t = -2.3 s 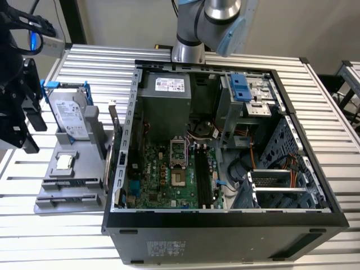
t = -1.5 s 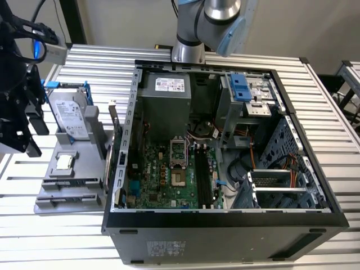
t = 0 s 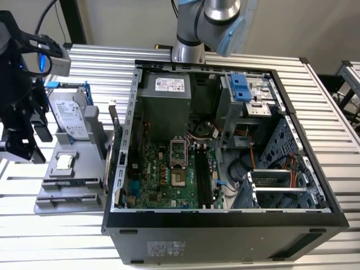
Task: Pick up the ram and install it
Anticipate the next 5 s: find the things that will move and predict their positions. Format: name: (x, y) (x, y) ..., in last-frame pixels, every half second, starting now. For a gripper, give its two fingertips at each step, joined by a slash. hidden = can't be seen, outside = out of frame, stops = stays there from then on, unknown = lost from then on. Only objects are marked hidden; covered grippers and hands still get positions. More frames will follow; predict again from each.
gripper: outside outside outside outside outside outside outside/(0, 233) outside/(2, 234) outside/(3, 235) outside/(5, 236) outside/(6, 237)

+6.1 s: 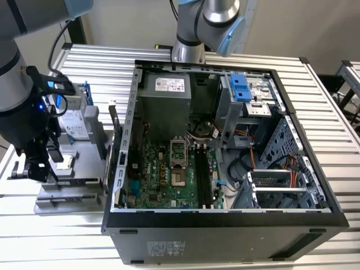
gripper: outside/(9, 239) outside/(10, 239) outside/(11, 240) outside/(11, 240) outside/(13, 241) (1, 201)/(15, 244) (3, 204)/(16, 248) (4, 207)/(18, 251) (6, 209)/(19, 253) (7, 211)/(20, 254) (8, 213)/(22, 256)

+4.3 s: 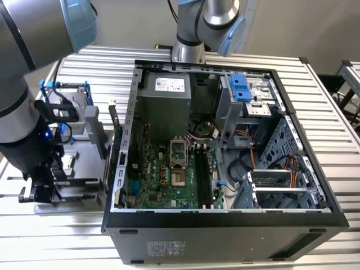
gripper: (6, 210)/(20, 254) (8, 212)/(21, 255) (9, 214)/(22, 257) (11, 215)/(24, 258) (12, 217)/(25, 259) (13, 218)/(26, 260) (13, 218)/(26, 260) (13, 219)/(26, 261) (13, 219)/(26, 261) (19, 233)/(24, 249) (22, 241)/(22, 241)

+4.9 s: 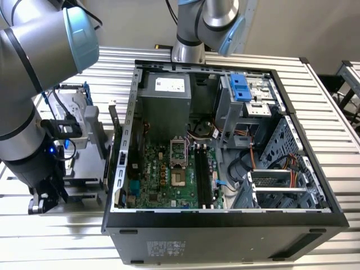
RAM stick: (68, 200) (68, 200) (68, 200) (68, 200) (67, 199) (66, 198) (65, 197) (64, 196) (63, 194) (62, 193) (61, 192)
gripper: (22, 241)/(22, 241) (22, 241)/(22, 241) (22, 242)/(22, 242) (22, 242)/(22, 242) (22, 241)/(22, 241) (21, 241)/(21, 241) (20, 240)/(20, 240) (19, 239)/(19, 239) (18, 239)/(18, 239) stops

